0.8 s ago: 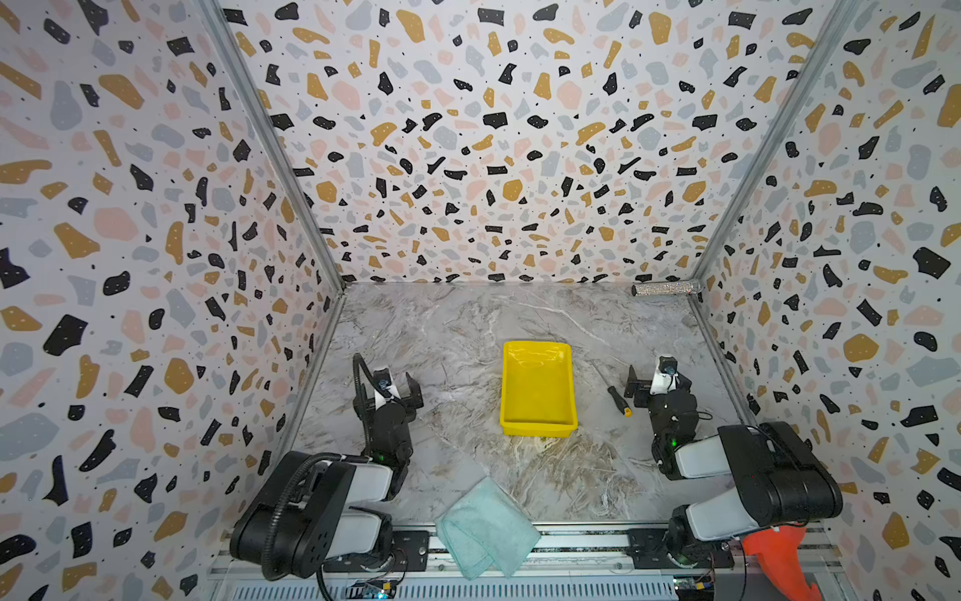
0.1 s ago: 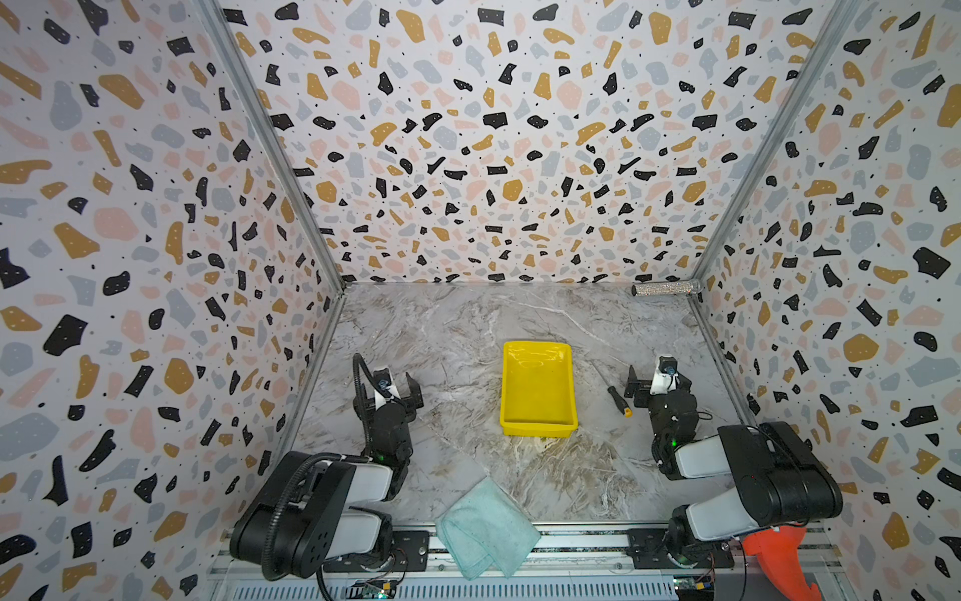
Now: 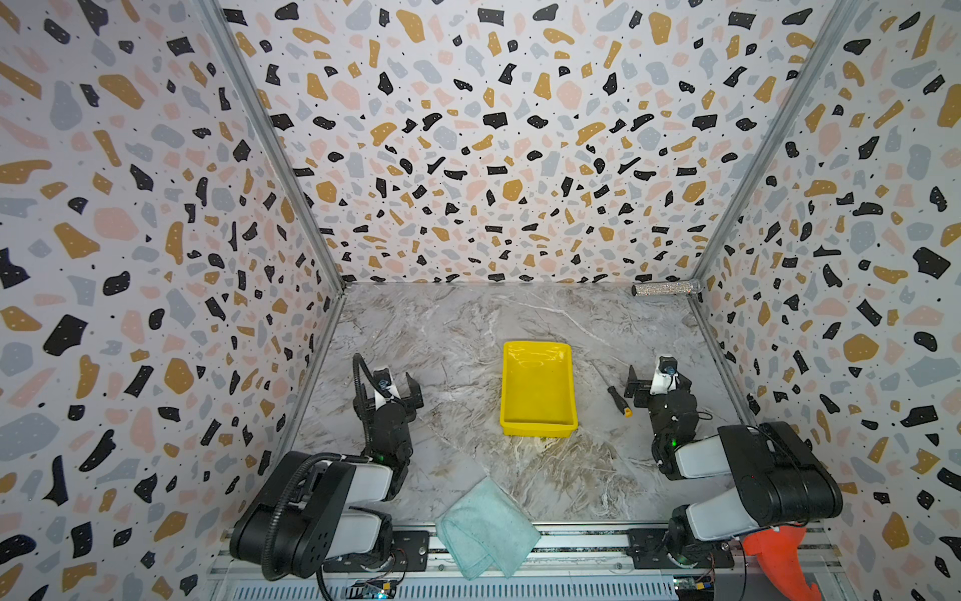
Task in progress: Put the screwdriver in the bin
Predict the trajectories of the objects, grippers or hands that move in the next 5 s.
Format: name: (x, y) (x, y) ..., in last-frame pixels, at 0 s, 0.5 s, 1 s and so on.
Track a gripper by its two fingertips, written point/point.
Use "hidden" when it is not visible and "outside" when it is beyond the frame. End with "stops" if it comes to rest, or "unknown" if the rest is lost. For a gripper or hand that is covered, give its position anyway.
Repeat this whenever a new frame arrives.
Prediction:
black and orange screwdriver: (614, 394) (614, 394) (614, 394) (614, 394) (614, 394) (614, 394) (614, 394) (614, 394) (615, 393) (612, 386) (549, 385)
left gripper: (359, 377)/(408, 373) (359, 375)/(409, 370) (363, 344)/(416, 338) (367, 360)/(420, 350) (370, 404)/(420, 392) (361, 419)/(415, 406) (360, 421)/(413, 408) (360, 421)/(413, 409) (360, 421)/(413, 409) (366, 417)/(415, 402) (381, 413)/(427, 397)
right gripper: (631, 365)/(679, 370) (631, 364)/(680, 368) (639, 345)/(693, 351) (633, 363)/(684, 369) (617, 401)/(660, 407) (605, 390)/(638, 386) (609, 403)/(634, 396) (608, 407)/(632, 399) (612, 405)/(627, 401) (610, 398)/(620, 396) (545, 401)/(555, 400)

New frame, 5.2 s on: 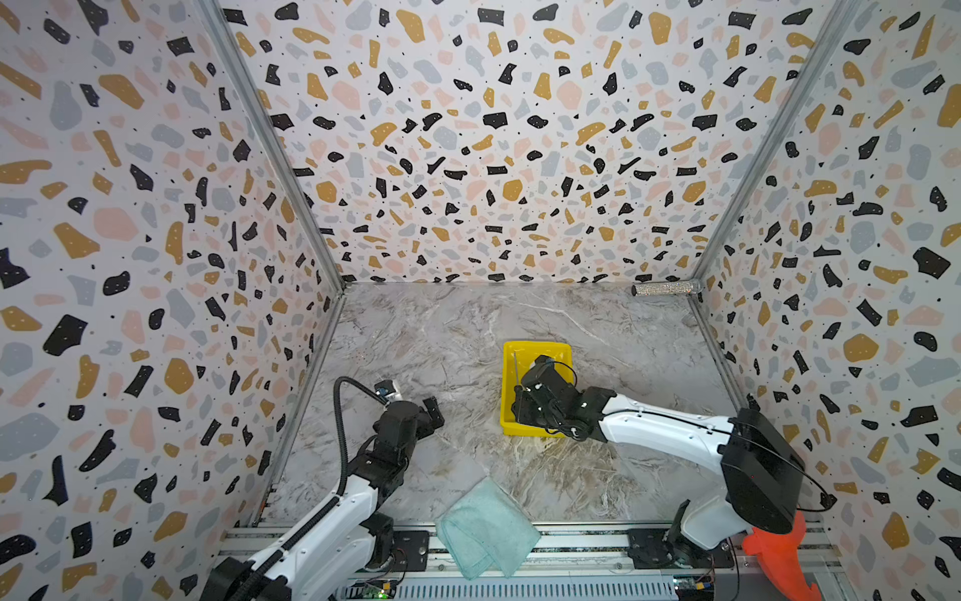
left gripper: (386, 412)/(432, 397) (386, 410)/(432, 395) (386, 410)/(432, 395) (386, 410)/(432, 395) (386, 410)/(432, 395) (386, 410)/(432, 395) (386, 410)/(432, 395) (387, 412)/(433, 397) (385, 404)/(433, 391) (374, 372)/(431, 364) (364, 373)/(423, 370)
right gripper: (514, 404)/(524, 404) (510, 407)/(521, 407) (509, 407)/(520, 407) (510, 404)/(533, 401) (585, 374)/(627, 377) (626, 367)/(674, 369) (625, 367)/(672, 367) (631, 367)/(679, 371) stops

